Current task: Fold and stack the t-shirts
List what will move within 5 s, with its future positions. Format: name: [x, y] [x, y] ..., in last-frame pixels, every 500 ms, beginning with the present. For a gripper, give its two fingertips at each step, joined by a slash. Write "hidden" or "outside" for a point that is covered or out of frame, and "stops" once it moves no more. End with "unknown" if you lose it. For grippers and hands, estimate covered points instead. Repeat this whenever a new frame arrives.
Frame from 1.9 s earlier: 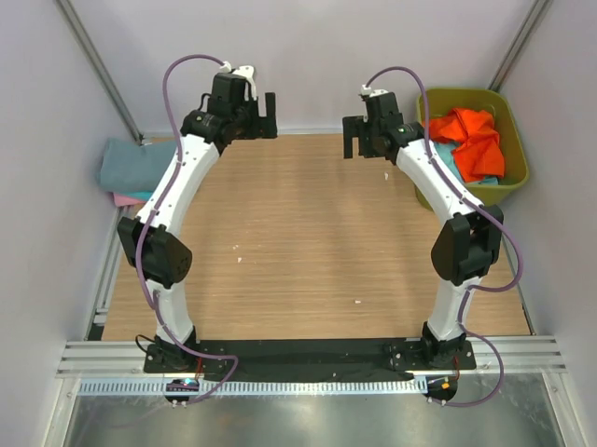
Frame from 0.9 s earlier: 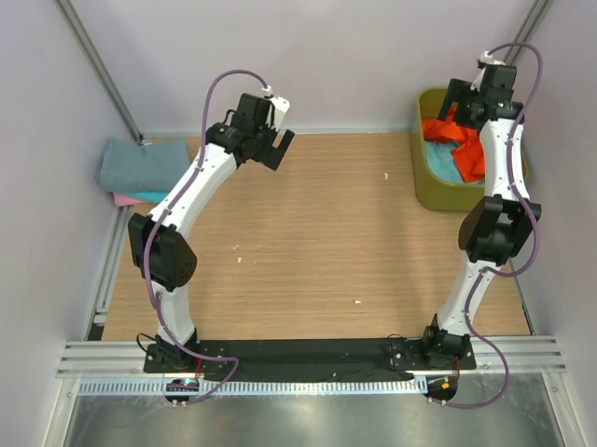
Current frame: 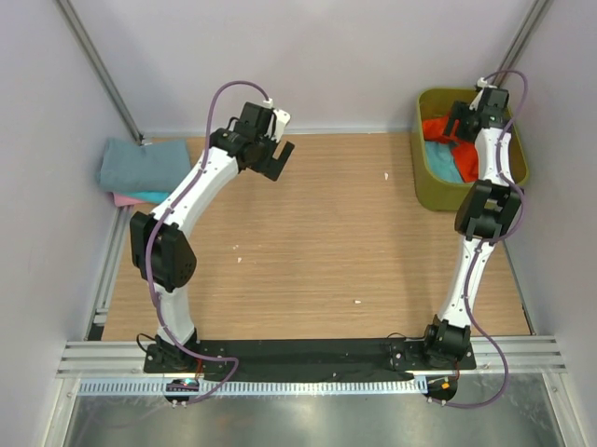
orange t-shirt: [469, 142] [469, 142] [464, 92] [377, 159] [321, 205] [320, 208] [320, 208] [320, 207] [290, 200] [280, 191] [289, 174]
robot's left gripper: [247, 157]/[275, 173] [245, 156]/[273, 173] [211, 144]/[243, 153] [185, 152]/[218, 152] [207, 173]/[237, 174] [240, 215]/[262, 211] [283, 230]/[301, 242] [283, 234]/[293, 241] [255, 204]/[255, 204] [256, 203]/[257, 203] [282, 133]/[283, 133]
robot's right gripper: [445, 134]/[469, 139] [462, 141]/[463, 141] [476, 71]/[476, 71] [375, 61]/[387, 53] [357, 172]/[381, 157] [311, 176]/[327, 160] [338, 176]/[359, 166] [342, 174]/[364, 164] [339, 181]/[360, 174] [311, 204]/[332, 197] [346, 171]/[369, 169]

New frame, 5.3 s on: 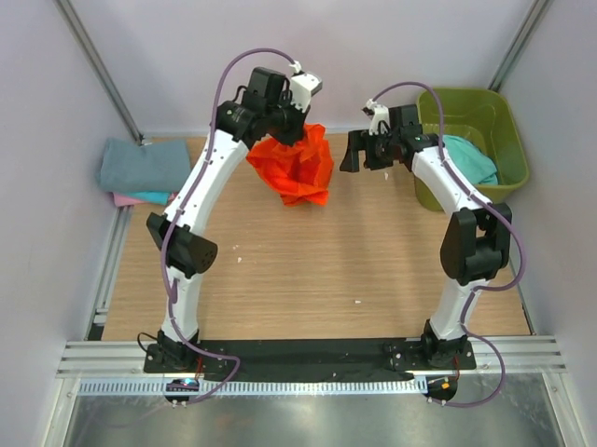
orange t-shirt: [295, 163] [302, 180] [299, 184] [299, 184] [299, 184] [304, 178] [325, 168] [341, 163] [337, 166] [333, 169] [264, 188]
robot's left gripper: [300, 135]/[301, 136] [306, 140]/[306, 141] [252, 145]/[278, 150] [204, 159]/[231, 156] [202, 169]/[229, 166] [217, 181]/[240, 175] [268, 204]/[286, 199] [298, 187]/[312, 184] [319, 194]/[323, 193] [291, 175]/[291, 175] [331, 140]/[337, 143]
robot's right gripper: [341, 169]/[363, 165] [333, 166]/[352, 156] [333, 190]/[347, 168] [301, 211]/[305, 188] [295, 193]/[298, 179] [299, 158]/[299, 158] [342, 79]/[342, 79] [353, 103]/[353, 103] [359, 106]/[359, 105] [361, 107]/[361, 106] [381, 122]/[408, 103]

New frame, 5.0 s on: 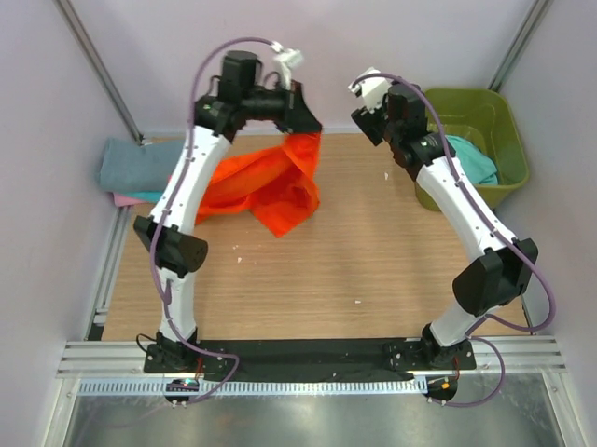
orange t-shirt: [263, 183] [278, 226] [278, 226] [278, 226] [278, 226] [276, 225] [274, 224] [273, 223] [273, 223] [274, 214] [276, 188]
robot's left gripper: [320, 127]/[321, 128] [275, 147]/[290, 148] [232, 198]/[248, 204] [225, 191]/[242, 196] [218, 192]/[235, 197] [217, 215]/[229, 217] [227, 232]/[236, 232] [226, 240]/[236, 239] [231, 240]/[233, 239] [230, 212]/[230, 212] [214, 141]/[214, 141]
robot's right gripper: [376, 123]/[403, 103] [368, 162]/[387, 144] [373, 264]/[380, 244] [365, 270]/[370, 248] [366, 266]/[368, 257] [369, 252]/[370, 251] [368, 249]/[369, 247] [368, 248]/[368, 246] [368, 248]/[369, 247] [379, 219]/[380, 218] [397, 153]/[398, 152]

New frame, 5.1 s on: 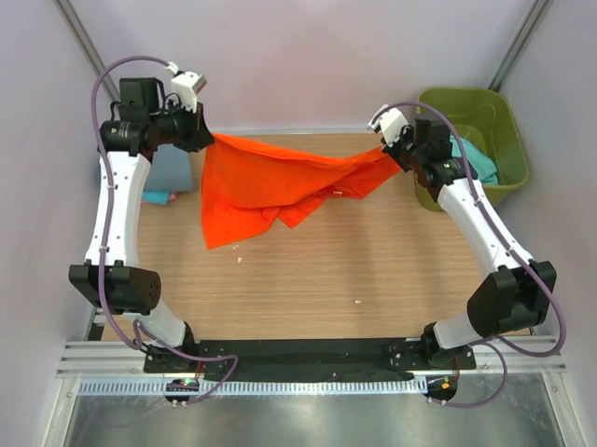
orange t-shirt: [276, 183] [303, 162] [321, 157] [321, 192] [313, 239] [309, 248] [315, 214] [315, 215] [316, 220] stops
robot's left gripper: [214, 139]/[214, 139] [186, 99]/[186, 99] [169, 88]/[169, 88] [141, 119]/[141, 119] [194, 176]/[194, 176] [223, 178]/[223, 178] [223, 157]/[223, 157] [218, 155]/[218, 155] [219, 164]/[219, 164] [221, 168]/[221, 168] [221, 173]/[221, 173]
robot's right gripper: [398, 150]/[399, 148] [429, 97]/[431, 96] [457, 83]/[459, 81] [520, 92]/[523, 90] [412, 142]/[413, 141] [365, 152]/[366, 151] [367, 143]/[368, 142] [379, 132]/[380, 132] [382, 159]/[382, 159] [362, 158]/[364, 157] [365, 148]/[379, 136]

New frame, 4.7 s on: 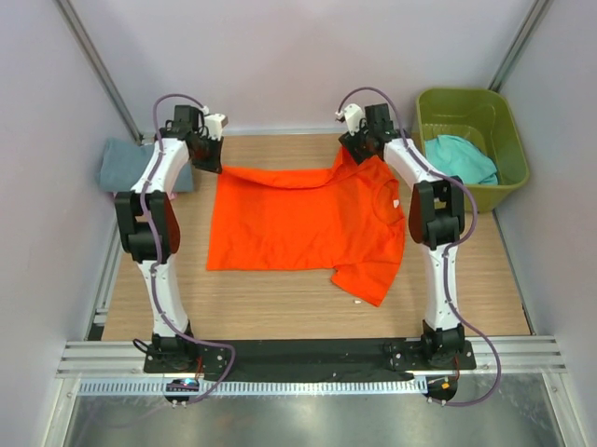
orange t-shirt: [316, 223] [316, 223] [316, 223] [316, 223] [316, 223] [316, 223] [316, 223] [316, 223] [315, 222] [311, 214] [311, 208]
robot's left gripper: [221, 171]/[221, 171] [220, 176]/[220, 176] [220, 188]/[220, 188] [220, 192]/[220, 192] [219, 194]/[219, 194] [219, 193]/[219, 193] [218, 191]/[218, 191] [218, 191]/[218, 191] [218, 186]/[218, 186] [215, 143]/[215, 143] [221, 137]/[221, 137]
robot's right gripper: [355, 157]/[368, 145] [373, 130]/[387, 122] [366, 146]/[377, 144] [359, 179]/[367, 167] [359, 149]/[367, 138] [353, 160]/[360, 149] [349, 157]/[353, 151] [348, 154]/[350, 151] [352, 154]/[352, 154] [369, 125]/[369, 125] [381, 118]/[381, 118]

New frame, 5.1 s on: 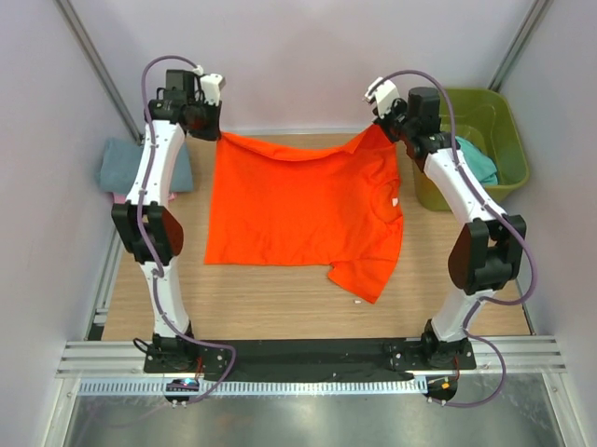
orange t-shirt: [311, 207] [308, 222] [311, 233] [312, 234] [307, 232] [309, 220] [303, 206] [302, 203] [302, 200] [302, 206] [301, 208]
robot's left gripper: [220, 137]/[220, 137] [210, 170]/[210, 170] [213, 197]/[213, 197] [214, 212]/[214, 212] [213, 180]/[213, 180] [211, 168]/[211, 168] [207, 136]/[207, 136] [209, 144]/[209, 144] [210, 142]/[210, 142] [208, 152]/[208, 152] [203, 156]/[203, 156]
robot's right gripper: [382, 121]/[382, 121] [384, 149]/[384, 149] [390, 174]/[390, 174] [392, 195]/[392, 195] [387, 180]/[387, 180] [377, 147]/[377, 147] [376, 127]/[376, 127] [372, 125]/[372, 125] [374, 110]/[374, 110] [374, 134]/[374, 134] [379, 140]/[379, 140]

